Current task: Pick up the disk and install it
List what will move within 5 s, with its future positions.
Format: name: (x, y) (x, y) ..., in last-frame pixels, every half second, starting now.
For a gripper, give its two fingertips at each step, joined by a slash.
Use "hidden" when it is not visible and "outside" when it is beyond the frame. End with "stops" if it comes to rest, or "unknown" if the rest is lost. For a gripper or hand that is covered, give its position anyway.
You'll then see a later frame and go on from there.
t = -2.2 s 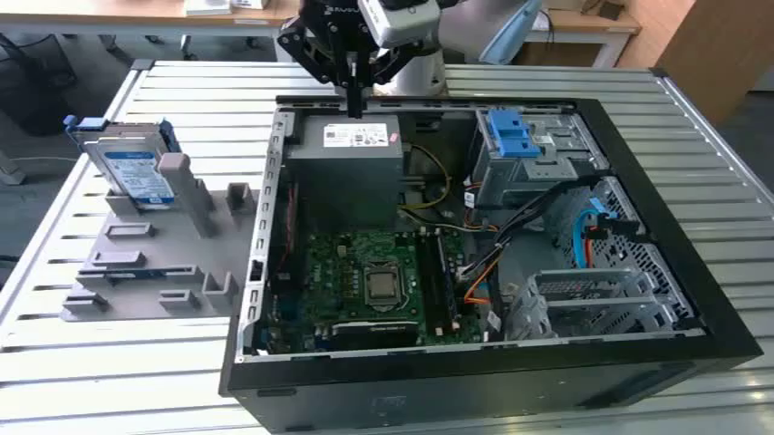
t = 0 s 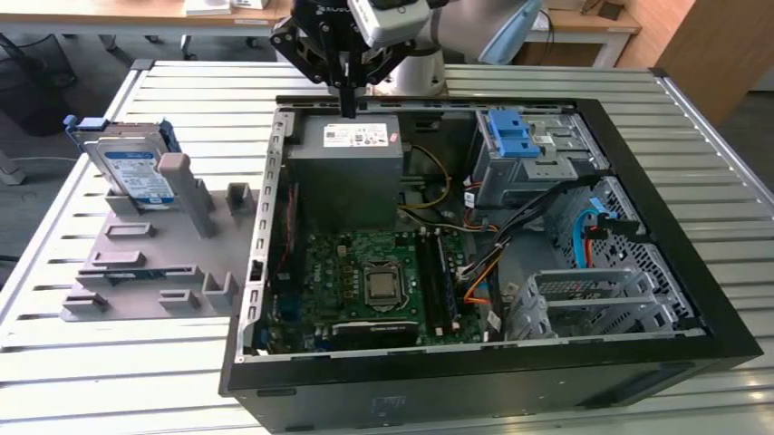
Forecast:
gripper: (351, 115)/(351, 115) (348, 115)/(348, 115) (346, 116)/(345, 116) (344, 116)/(343, 116) (342, 116)/(342, 116) (341, 116)/(340, 116) (339, 116)/(339, 116) (338, 116)/(337, 116) (334, 116)/(333, 116) (329, 115)/(328, 115) (325, 115)/(324, 115)

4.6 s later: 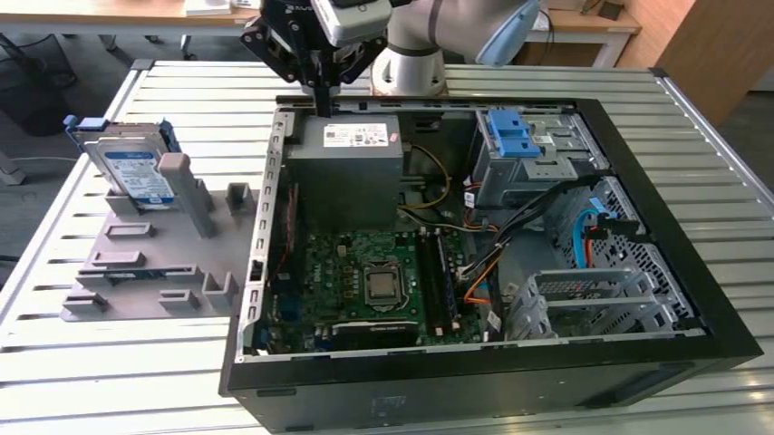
gripper: (328, 115)/(327, 115) (324, 115)/(323, 115) (319, 114)/(318, 114) (315, 114)/(314, 114) (309, 113)/(309, 113) (299, 112)/(298, 112) (288, 112)/(288, 112) (277, 111)/(277, 111) (271, 109)/(270, 108) (266, 107)/(265, 107) (259, 105)/(259, 105)

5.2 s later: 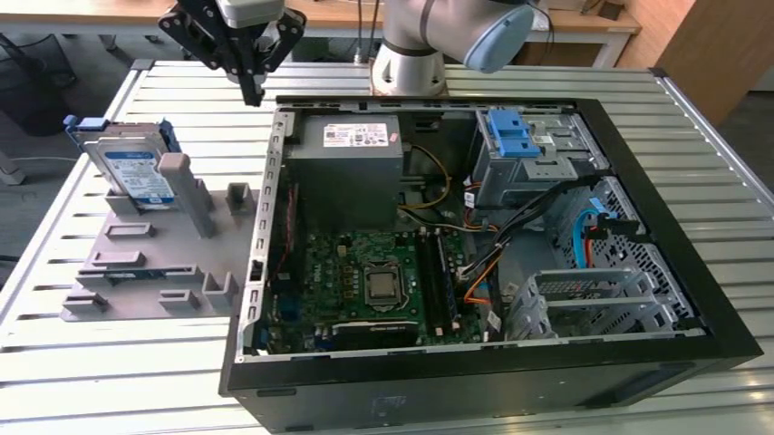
gripper: (257, 105)/(257, 105) (253, 104)/(252, 104) (249, 103)/(248, 103) (245, 102)/(245, 102) (241, 101)/(241, 101) (238, 100)/(237, 100) (233, 99)/(233, 99) (227, 99)/(227, 99) (225, 99)/(224, 99) (220, 97)/(219, 97) (213, 96)/(213, 96)

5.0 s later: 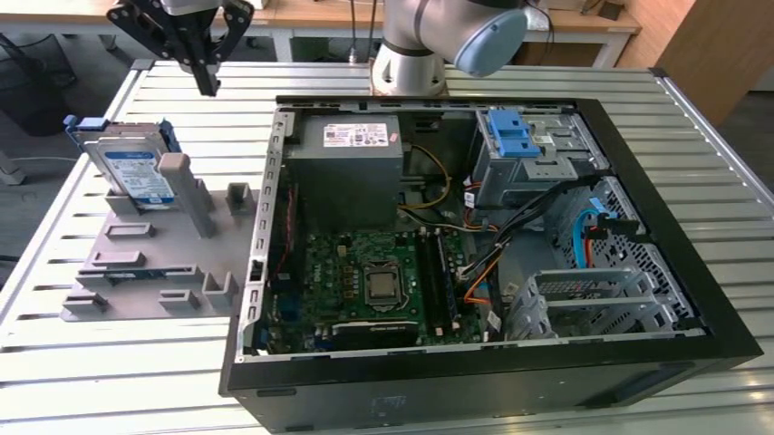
gripper: (213, 96)/(213, 96) (207, 95)/(206, 95) (201, 94)/(200, 94) (195, 93)/(195, 93) (189, 93)/(189, 93) (183, 92)/(183, 92) (177, 92)/(176, 92) (170, 92)/(170, 92) (161, 92)/(161, 92) (153, 92)/(152, 92) (146, 93)/(145, 93)

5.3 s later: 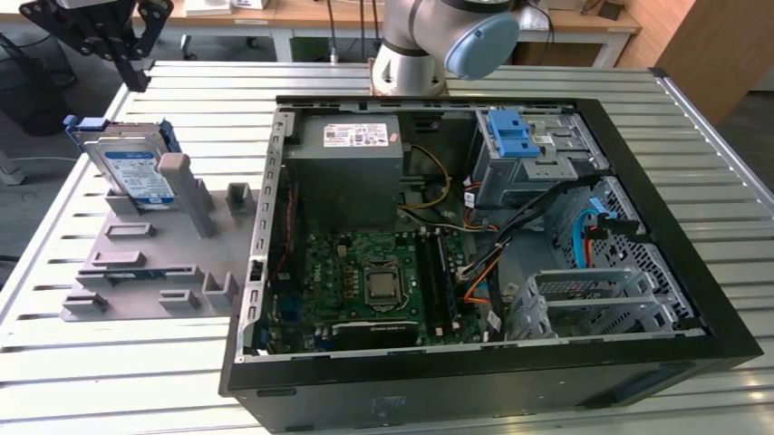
gripper: (143, 93)/(142, 93) (139, 93)/(139, 93) (138, 93)/(137, 93) (130, 93)/(129, 94) (121, 94)/(120, 94) (112, 94)/(112, 94) (103, 94)/(102, 94) (95, 93)/(94, 93) (87, 92)/(86, 93) (79, 92)/(78, 92) (70, 92)/(70, 92)

